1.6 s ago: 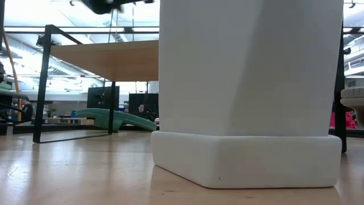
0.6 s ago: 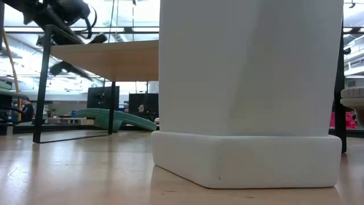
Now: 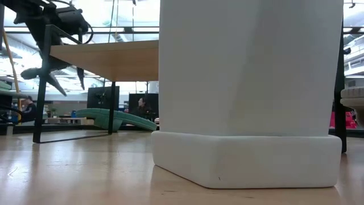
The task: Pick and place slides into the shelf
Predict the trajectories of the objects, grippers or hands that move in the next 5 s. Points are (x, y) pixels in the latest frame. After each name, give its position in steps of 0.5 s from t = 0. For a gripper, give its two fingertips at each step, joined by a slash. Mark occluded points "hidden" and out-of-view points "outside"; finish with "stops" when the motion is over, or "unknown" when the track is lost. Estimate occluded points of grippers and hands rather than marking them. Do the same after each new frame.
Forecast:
green slide sandal: (117, 120) (116, 120) (118, 120) (121, 120) (121, 119) (121, 119) (121, 119) (120, 119) (121, 119) (125, 118) (134, 102)
black robot gripper: (66, 96)/(84, 90) (65, 110)/(83, 103) (71, 120)/(86, 110) (80, 119)/(92, 108) (82, 118)/(94, 107) (80, 120)/(92, 109) (82, 118)/(93, 108) (82, 119)/(92, 108) (85, 119)/(92, 109) (95, 115)/(98, 107) (109, 96)/(111, 90)

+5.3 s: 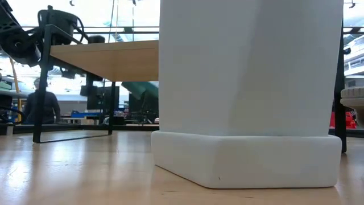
green slide sandal: (140, 86) (142, 58) (148, 32) (167, 12) (173, 1) hidden hidden hidden hidden hidden hidden
black robot gripper: (119, 79)/(121, 73) (122, 52)/(123, 47) (131, 27)/(131, 22) (148, 8)/(149, 3) outside outside outside outside outside outside outside

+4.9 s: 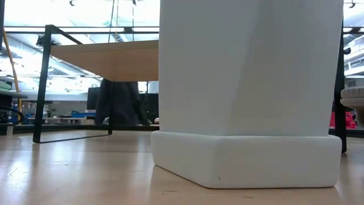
black robot gripper: outside outside outside outside outside outside (153, 3)/(149, 0) (158, 6)/(153, 1) (166, 9)/(158, 2) (173, 13)/(165, 3) (182, 18)/(172, 9)

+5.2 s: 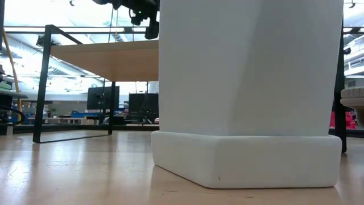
black robot gripper: (185, 20)/(175, 11) (188, 20)/(178, 13) (189, 22)/(180, 13) (190, 20)/(182, 15) (192, 19)/(184, 16) (195, 20)/(187, 18) (198, 28)/(190, 25) (200, 36)/(192, 33) (201, 43)/(195, 40) (203, 45)/(198, 42) (204, 47)/(200, 44)

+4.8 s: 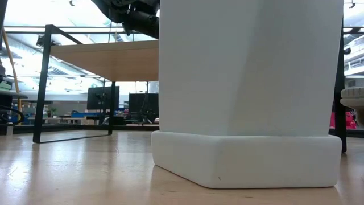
black robot gripper: (204, 47)/(199, 44) (204, 47)/(200, 44) (204, 48)/(201, 46) (203, 49)/(201, 47) (203, 50)/(200, 48) (203, 50)/(200, 48) (203, 50)/(200, 48) (203, 50)/(200, 48) (203, 51)/(200, 49) (203, 53)/(200, 51) (202, 58)/(199, 55)

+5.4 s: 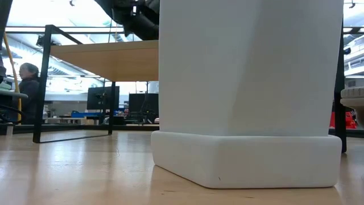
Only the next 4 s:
black robot gripper: (204, 61)/(199, 58) (208, 60)/(199, 56) (208, 61)/(197, 56) (195, 65)/(190, 58) (176, 54)/(182, 44) (143, 60)/(169, 55) (166, 67)/(183, 59) (170, 66)/(185, 58) (174, 64)/(188, 56)

